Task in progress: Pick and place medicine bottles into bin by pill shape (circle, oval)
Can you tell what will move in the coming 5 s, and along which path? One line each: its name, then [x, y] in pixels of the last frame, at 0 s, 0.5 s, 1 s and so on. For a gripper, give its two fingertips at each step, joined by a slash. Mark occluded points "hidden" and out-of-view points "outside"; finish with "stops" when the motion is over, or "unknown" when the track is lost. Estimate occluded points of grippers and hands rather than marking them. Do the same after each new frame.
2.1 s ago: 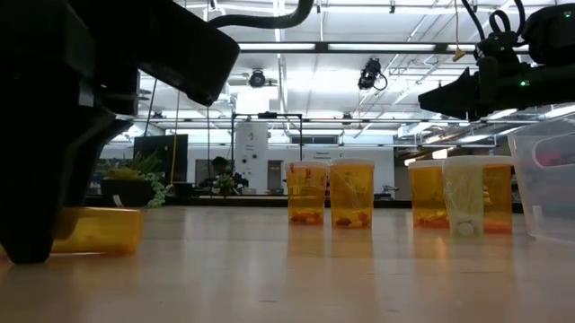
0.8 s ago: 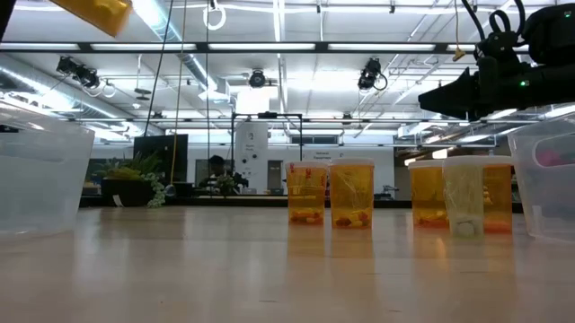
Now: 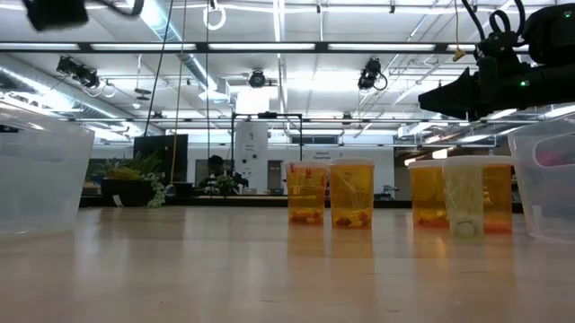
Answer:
amber pill bottle with white cap: hidden hidden hidden [47, 104] [115, 94] [182, 85] [241, 72] [256, 71] [266, 69] [277, 65] [285, 63]
robot's left gripper: outside outside outside [21, 102]/[7, 97] [114, 80]/[105, 75] [175, 93]/[171, 89] [243, 85]/[241, 79] [253, 86]/[254, 79] [257, 86]/[259, 79] [268, 82]/[271, 74] [283, 75]/[286, 68]
robot's right gripper: [418, 100]/[420, 107] [418, 100]/[420, 107] [418, 100]/[420, 107] [418, 100]/[420, 107] [418, 100]/[420, 107] [419, 82]/[418, 95] [428, 45]/[413, 67] [381, 33]/[368, 56] [322, 55]/[313, 72] [300, 44]/[293, 60] [299, 43]/[292, 59]

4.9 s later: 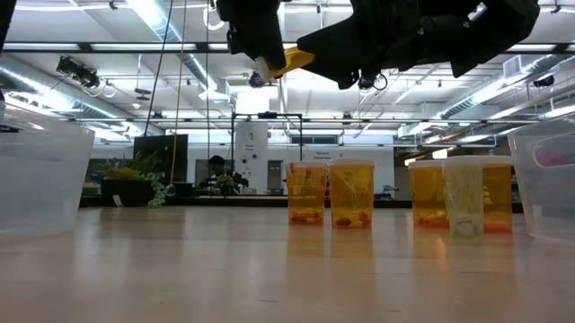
amber pill bottle with white cap: [285, 62] [286, 66] [287, 70] [294, 72] [323, 66] [324, 40] [325, 24] hidden hidden hidden hidden
robot's left gripper: [281, 76]/[284, 68] [283, 76]/[286, 68] [282, 76]/[285, 67] [288, 55]/[290, 41] [251, 90]/[248, 90] [283, 102]/[284, 104] [305, 34]/[309, 26] outside outside outside outside
robot's right gripper: [299, 43]/[292, 59] [298, 46]/[293, 56] [298, 49]/[294, 58] [302, 66]/[298, 74] [335, 50]/[329, 59] [337, 38]/[331, 48] outside outside outside outside outside

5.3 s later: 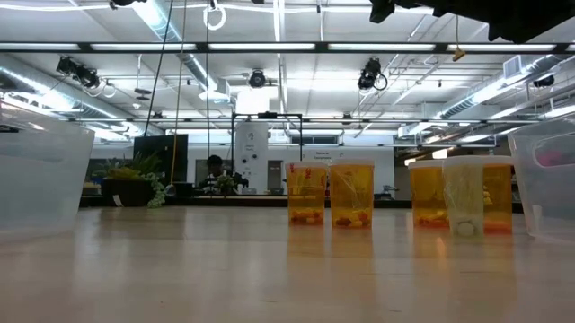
amber pill bottle with white cap: hidden hidden hidden [330, 0] [278, 45] [227, 90] [164, 49] [1, 34] hidden hidden hidden
robot's left gripper: outside outside outside outside [296, 83]/[298, 77] [240, 110]/[237, 97] [173, 69]/[163, 47] outside outside outside outside
robot's right gripper: outside outside outside outside outside/[350, 4] outside/[351, 13] stops

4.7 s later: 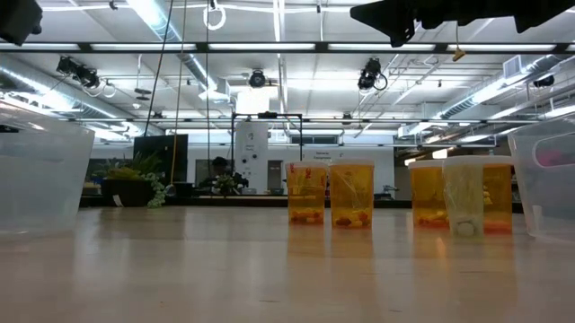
clear plastic bin: [41, 169] [39, 169] [39, 169] [38, 169] [34, 169] stops
robot's right gripper: outside/[351, 13] outside/[351, 13] outside/[351, 13] outside/[351, 13] outside/[351, 14] [370, 9]/[355, 34] [370, 8]/[355, 34] [372, 18]/[357, 44] [371, 80]/[356, 99] [436, 88]/[396, 107] [434, 105]/[402, 120]

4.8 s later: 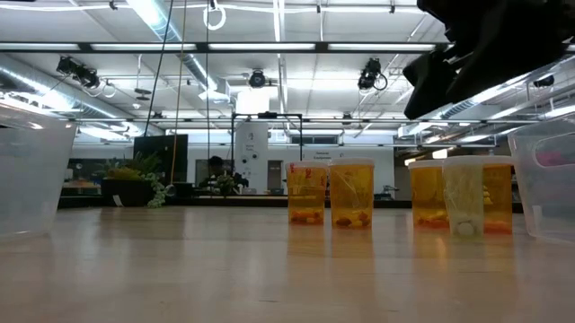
amber pill bottle with red markings: [306, 193] [306, 193] [306, 193] [306, 193] [306, 193] [306, 193] [304, 184] [301, 169] [314, 145] [390, 88] [436, 53]
amber pill bottle with white cap: [351, 193] [351, 193] [351, 193] [351, 193] [351, 193] [351, 193] [354, 193] [359, 193] stops
robot's left gripper: outside outside outside outside [9, 97]/outside [8, 96]/outside [5, 96]/outside [5, 96]/outside [5, 96]/outside outside outside
robot's right gripper: [448, 99]/[408, 117] [402, 117]/[385, 126] [374, 120]/[363, 128] [354, 133]/[347, 138] [317, 120]/[316, 127] [290, 141]/[289, 146] [293, 175]/[292, 174] [295, 181]/[294, 181] [288, 121]/[284, 129] [378, 46]/[342, 75] outside/[416, 13]

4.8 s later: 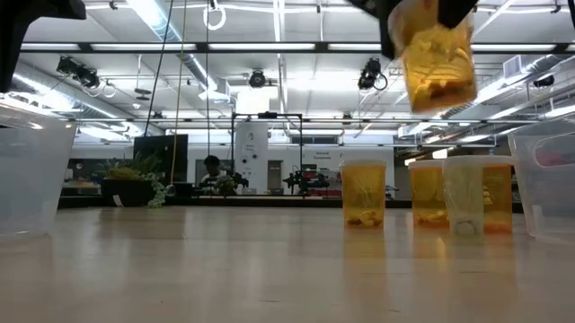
amber pill bottle with white cap: [363, 193] [363, 193] [363, 193] [363, 193] [363, 193] [363, 193] [363, 193] [363, 193] [366, 193] [369, 192] [428, 87]
robot's left gripper: outside outside outside outside [1, 95]/outside [1, 95]/outside [4, 96]/[2, 96] stops
robot's right gripper: [446, 21]/[394, 54] outside/[455, 27] outside/[538, 82] outside outside outside/[552, 99] [442, 62]/[412, 86] [356, 113]/[336, 122] [355, 166]/[336, 169] [373, 184]/[357, 185] [410, 73]/[384, 95]

